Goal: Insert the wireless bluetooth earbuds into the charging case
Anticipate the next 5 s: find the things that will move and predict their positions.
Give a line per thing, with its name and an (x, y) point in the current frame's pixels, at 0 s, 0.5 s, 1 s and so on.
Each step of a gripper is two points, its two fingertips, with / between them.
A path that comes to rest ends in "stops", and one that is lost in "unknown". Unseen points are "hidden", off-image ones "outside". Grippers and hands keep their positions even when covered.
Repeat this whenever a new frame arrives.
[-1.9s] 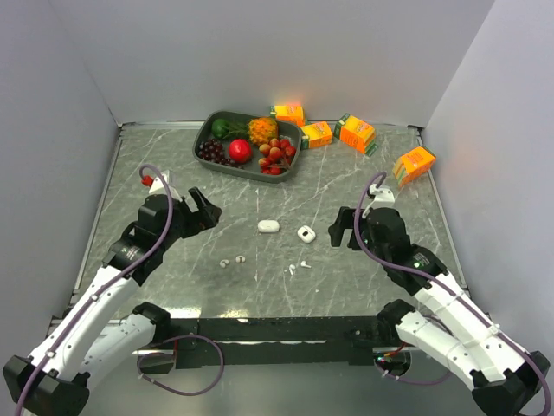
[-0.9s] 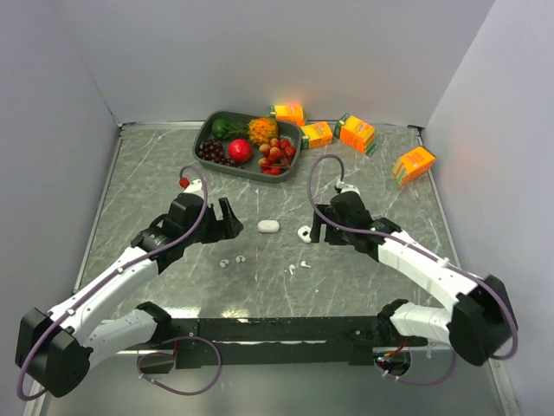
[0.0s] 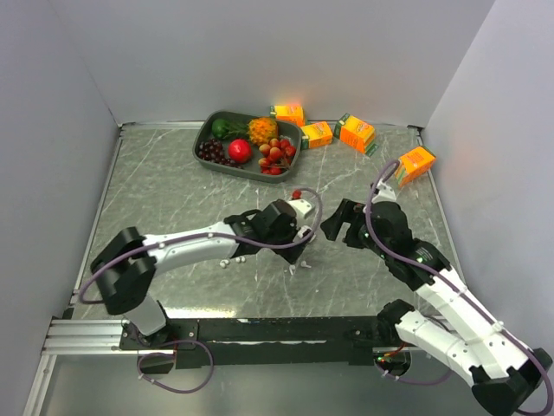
white rounded-square charging case: (306, 234) hidden hidden hidden hidden hidden hidden hidden (287, 257) (282, 251) (280, 250)
robot's left gripper: (279, 234)/(300, 253) (297, 225)/(313, 243) (294, 231)/(308, 248) (298, 230)/(312, 246) (297, 231)/(310, 246) (296, 231)/(309, 245) (298, 231)/(311, 245) (295, 236)/(305, 246) (282, 251)/(290, 265) stops
robot's right gripper: (322, 224)/(347, 230) (328, 227)/(353, 232) (329, 228)/(354, 233) (329, 229)/(355, 234) (330, 229)/(355, 234) (332, 230)/(358, 235) (333, 231)/(359, 236) (333, 231)/(359, 236) (312, 236)/(337, 236) (284, 252)/(307, 243) (278, 255)/(301, 246)

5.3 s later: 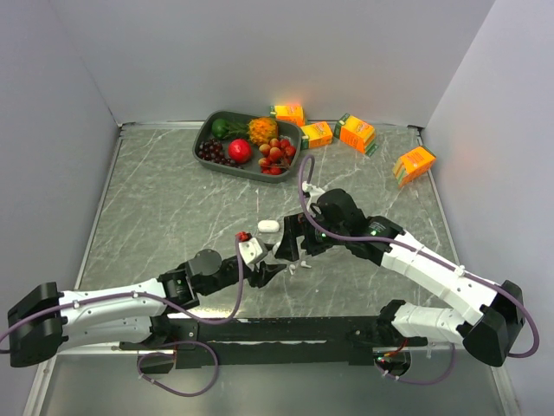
white rounded-square charging case: (280, 250) (279, 251) (278, 253) (277, 252) (276, 250) (275, 250) (276, 250) (280, 246) (288, 237) (289, 248) (290, 260)
robot's left gripper: (277, 249)/(285, 264) (275, 248)/(284, 264) (273, 249)/(282, 265) (269, 249)/(279, 264) (268, 247)/(278, 262) (268, 246)/(278, 261) (268, 246)/(278, 262) (265, 242)/(281, 267) (253, 239)/(273, 265) (268, 245)/(280, 277) (274, 254)/(283, 284)
robot's right gripper: (277, 254)/(300, 246) (277, 252)/(300, 244) (279, 248)/(301, 241) (283, 241)/(306, 236) (275, 241)/(292, 238) (275, 242)/(286, 240) (278, 244)/(283, 243) (284, 244)/(284, 244) (299, 223)/(300, 222) (300, 239)/(301, 237) (293, 250)/(293, 248)

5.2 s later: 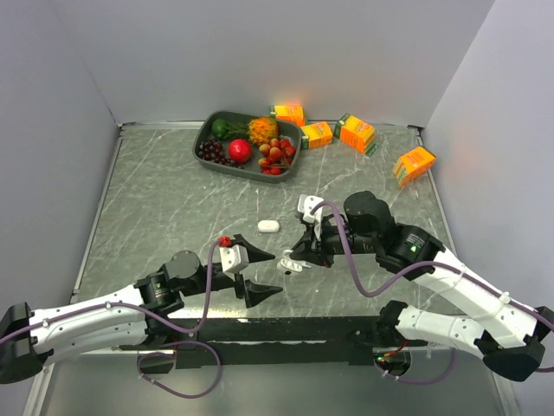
white rounded-square charging case: (290, 263) (283, 268) (281, 268) (281, 267) (281, 267) (281, 268) (280, 268) (263, 252) (256, 252) (253, 259) (255, 267)
robot's left gripper: (275, 257)/(282, 287) (279, 259)/(283, 287) (282, 268)/(284, 287) (283, 269)/(284, 285) (283, 267)/(284, 284) (284, 271)/(284, 280) (283, 272)/(283, 281) (268, 256)/(271, 264) (250, 246)/(254, 253) (259, 265)/(263, 273) (259, 270)/(262, 278)
robot's right gripper: (290, 254)/(291, 252) (282, 260)/(283, 258) (279, 260)/(279, 258) (280, 258)/(281, 256) (280, 258)/(281, 256) (280, 259)/(280, 257) (279, 265)/(282, 248) (290, 229)/(311, 204) (307, 246)/(331, 239) (308, 261)/(325, 257) (302, 264)/(316, 258)

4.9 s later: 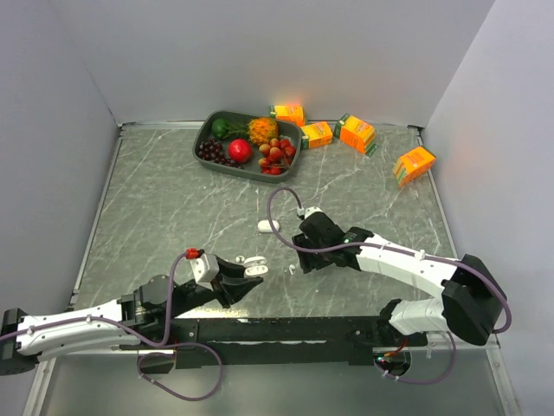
robot's right gripper: (302, 265)/(318, 259) (302, 264)/(314, 258) (301, 268)/(313, 262) (302, 265)/(308, 262) (302, 253)/(305, 253) (297, 254)/(311, 255) (294, 251)/(306, 249) (295, 254)/(308, 252) (296, 255)/(307, 253) stops

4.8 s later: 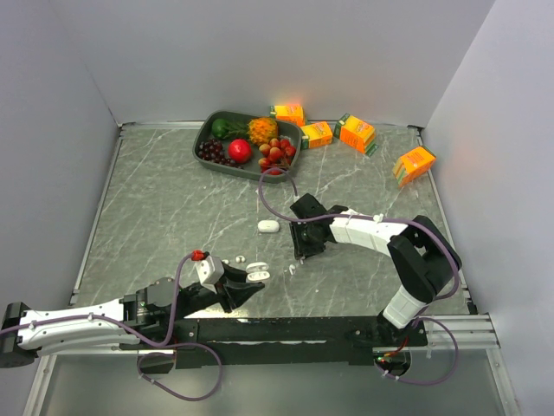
white rounded-square charging case: (258, 272) (258, 272) (257, 271) (252, 263) (259, 257) (261, 253) stops
white stemmed earbud: (301, 259) (301, 259) (301, 246) (295, 215) (289, 221) (282, 238) (274, 241) (272, 240) (271, 241) stops
robot's left gripper: (261, 276)/(264, 283) (261, 276)/(264, 284) (260, 275)/(264, 283) (256, 266)/(260, 274) (263, 258)/(268, 266) (265, 253)/(270, 261) stops
robot's right gripper: (296, 257)/(305, 256) (298, 257)/(304, 256) (299, 241)/(304, 240) (295, 207)/(299, 205) (286, 223)/(289, 219) (281, 240)/(284, 236) (270, 243)/(273, 238) (270, 240)/(273, 235) (268, 242)/(272, 237) stops

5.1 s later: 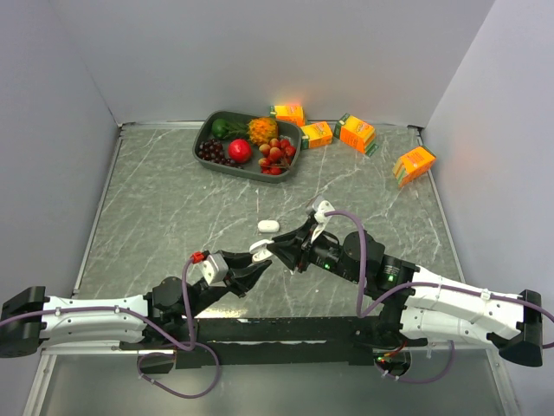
robot's right gripper: (267, 245)/(271, 239) (265, 252)/(279, 234) (277, 232)/(285, 224) (278, 235)/(285, 228) (278, 233)/(286, 226) (274, 235)/(282, 228) (269, 239)/(277, 230) (269, 240)/(280, 228) (271, 241)/(285, 226) (263, 239)/(275, 225) (264, 246)/(277, 233)

